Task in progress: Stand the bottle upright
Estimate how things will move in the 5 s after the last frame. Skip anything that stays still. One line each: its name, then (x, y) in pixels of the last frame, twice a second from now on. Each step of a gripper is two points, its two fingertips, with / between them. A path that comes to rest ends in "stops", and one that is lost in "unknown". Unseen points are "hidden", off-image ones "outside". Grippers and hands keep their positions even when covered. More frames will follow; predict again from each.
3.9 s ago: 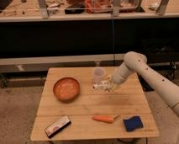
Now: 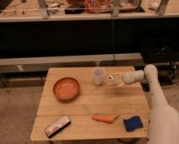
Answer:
clear plastic bottle: (112, 80) (113, 80) (113, 80) (111, 80) (110, 82) (109, 83) (110, 85) (109, 85) (110, 86) (110, 87) (110, 88)
robot's right gripper: (110, 84)/(110, 82) (110, 83)/(110, 82) (111, 83)/(111, 82) (108, 83)/(108, 82) (106, 84)/(106, 83) (106, 86)/(105, 85) (105, 88)/(105, 86) (106, 88)/(105, 87) (106, 89)/(106, 87) (106, 89)/(106, 88) (107, 91)/(107, 90)

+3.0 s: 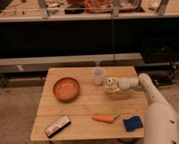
clear plastic bottle: (110, 85) (109, 85) (110, 86) (110, 87) (110, 88) (111, 89) (111, 91) stops
robot's right gripper: (105, 88)/(105, 86) (106, 88)/(105, 87) (106, 89)/(106, 87) (106, 89)/(106, 88) (107, 91)/(107, 90) (107, 93)/(107, 92) (107, 93)/(107, 92) (107, 94)/(107, 93) (107, 95)/(107, 93) (107, 96)/(106, 93) (107, 100)/(106, 89)

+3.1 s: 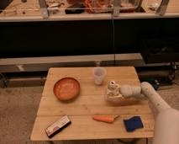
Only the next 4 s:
robot's right gripper: (107, 93)/(107, 92) (107, 94)/(107, 93) (107, 96)/(106, 93) (107, 97)/(106, 93) (107, 101)/(106, 88) (108, 101)/(106, 89) (108, 101)/(106, 89) (109, 104)/(107, 86) (109, 105)/(107, 87)

